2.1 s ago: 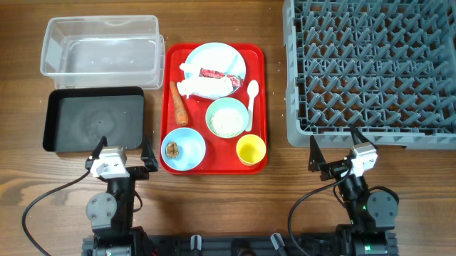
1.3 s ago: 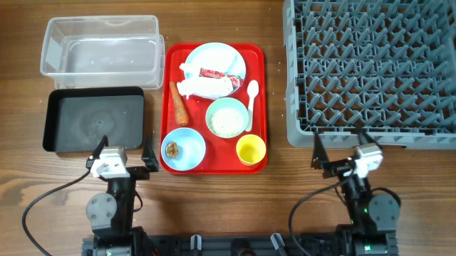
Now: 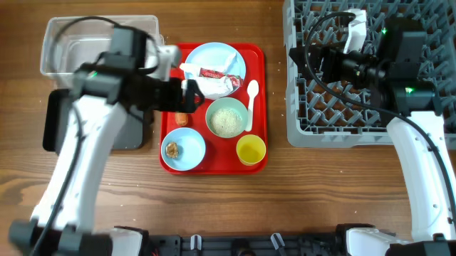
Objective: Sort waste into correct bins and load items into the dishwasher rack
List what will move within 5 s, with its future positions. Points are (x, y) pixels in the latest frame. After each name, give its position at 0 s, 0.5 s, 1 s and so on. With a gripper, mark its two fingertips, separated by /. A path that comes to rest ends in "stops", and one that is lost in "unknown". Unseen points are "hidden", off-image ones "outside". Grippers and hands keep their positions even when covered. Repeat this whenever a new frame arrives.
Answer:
light blue bowl: (183, 149) (183, 149) (171, 121) (85, 107) (85, 93) (178, 131) (195, 151) stops
brown food scrap: (172, 149) (172, 149) (165, 126) (83, 114) (64, 131) (64, 131) (64, 131) (64, 131) hidden hidden hidden
orange carrot: (179, 105) (179, 105) hidden (179, 105) (179, 105) hidden hidden (172, 107) (140, 119) (108, 130) (97, 134)
robot's left gripper: (172, 98)/(204, 100) (195, 152)/(209, 152) (195, 118)/(195, 118) (90, 93)/(90, 93) (85, 84)/(85, 84) (202, 147)/(204, 147) (197, 103)/(225, 107) (175, 113)/(185, 113) (171, 91)/(173, 91) (87, 123)/(90, 120) (93, 134)/(113, 111)
robot's right gripper: (291, 53)/(317, 49) (301, 63)/(332, 66) stops

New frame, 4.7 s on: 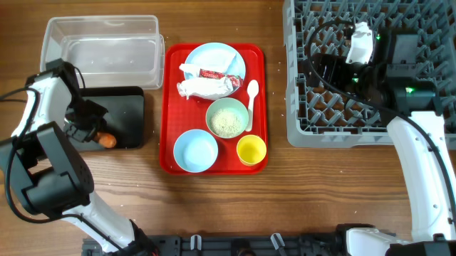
crumpled white napkin: (205, 87) (205, 87) (205, 87) (202, 84) (199, 79) (105, 37) (108, 48) (110, 60) (112, 67) stops
red wrapper: (221, 78) (221, 78) (221, 78) (222, 68) (223, 56) (125, 6) (130, 24) (134, 42) (136, 53) stops
thin white tissue: (210, 62) (210, 62) (210, 62) (212, 65) (214, 70) (214, 71) (214, 71) (214, 71) (218, 69) (225, 64) (185, 3)
robot's left gripper: (100, 137)/(102, 135) (93, 78)/(120, 58) (192, 67)/(222, 71) (216, 76)/(223, 78) (213, 55)/(213, 55) (112, 7)/(112, 7) (106, 32)/(107, 32) (119, 8)/(155, 13) (204, 55)/(229, 70) (215, 73)/(218, 75) (173, 21)/(174, 21)
robot's right gripper: (302, 65)/(334, 68) (302, 65)/(334, 68) (302, 68)/(333, 72) (302, 70)/(333, 74) (302, 71)/(333, 75) (302, 71)/(333, 75) (302, 71)/(333, 75) (301, 72)/(333, 76) (301, 75)/(333, 79) stops

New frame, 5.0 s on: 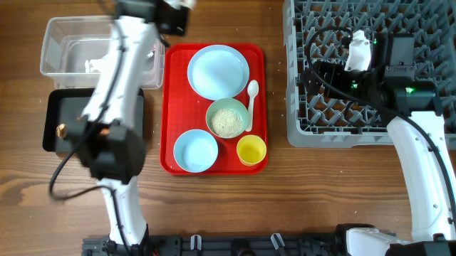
thin white tissue: (185, 3) (121, 64) (121, 63) (121, 61) hidden hidden (121, 61) stops
green bowl: (227, 118) (227, 118) (227, 118) (227, 118) (227, 118) (227, 118) (227, 118) (227, 118) (224, 115) (216, 113) (207, 112)
white rice: (227, 122) (227, 122) (227, 122) (227, 122) (227, 122) (227, 122) (227, 122) (227, 122) (223, 120) (216, 118) (207, 117)
robot's left gripper: (173, 21)/(174, 21) (101, 51)/(130, 48) (146, 48)/(179, 52) (196, 88)/(227, 97) (154, 75)/(189, 73) (136, 69)/(173, 64) (186, 108)/(216, 107) (230, 107)/(258, 114) (240, 117)/(248, 119) (229, 112)/(232, 113) (224, 118)/(224, 118)
robot's right gripper: (302, 76)/(333, 80) (302, 73)/(334, 77) (301, 70)/(332, 73) (300, 70)/(331, 74) (270, 67)/(303, 72) (229, 88)/(261, 86) (232, 87)/(263, 84) (269, 68)/(299, 73) (296, 58)/(325, 67) stops

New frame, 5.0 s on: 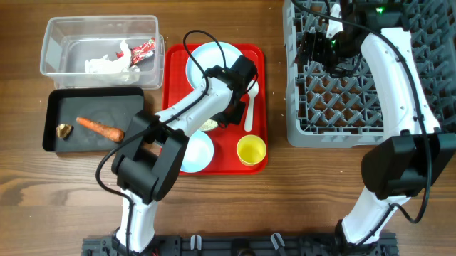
green bowl: (207, 112) (164, 108) (121, 104) (106, 103) (96, 97) (86, 90) (89, 93) (96, 80) (156, 78) (191, 96) (190, 107)
white rice: (207, 117) (162, 112) (118, 106) (103, 112) (100, 114) (97, 116) stops
robot's left gripper: (224, 118)/(224, 118) (209, 88)/(209, 88) (140, 92)/(140, 92) (109, 97)/(109, 97) (97, 86)/(97, 86) (80, 80)/(80, 80) (80, 81)/(80, 81) (85, 73)/(85, 73) (202, 61)/(202, 61) (218, 97)/(218, 97) (207, 105)/(220, 108)

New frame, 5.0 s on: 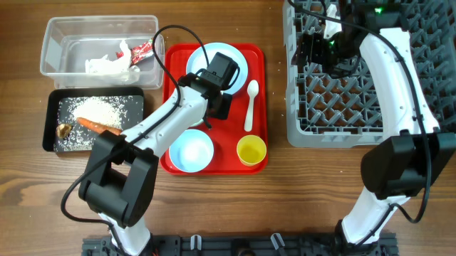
green bowl: (190, 107) (190, 107) (190, 107) (195, 96) (252, 54) hidden hidden (327, 7) (320, 12) (312, 17) (309, 17)
robot's left gripper: (207, 105)/(220, 108) (117, 62)/(151, 46) (86, 86)/(114, 62) (89, 90)/(117, 66) stops
robot's right gripper: (293, 62)/(322, 69) (239, 57)/(267, 59) (198, 103)/(218, 103) (208, 111)/(209, 111) (276, 40)/(276, 40) outside outside outside (314, 8)/outside (304, 14)/outside (282, 13)/outside

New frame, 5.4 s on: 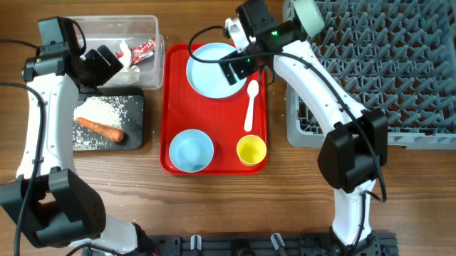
light blue bowl: (192, 151) (192, 151) (217, 113) (262, 66) (337, 31) (332, 46) (319, 61) (311, 70) stops
robot's right gripper: (222, 76)/(250, 61) (204, 145)/(218, 133) (219, 140)/(219, 140) (299, 52)/(299, 52) (352, 35)/(352, 35) (350, 41)/(350, 41) (307, 53)/(321, 42) (279, 56)/(305, 39) (234, 82)/(244, 79) (242, 78)/(251, 76) (246, 71)/(248, 71)

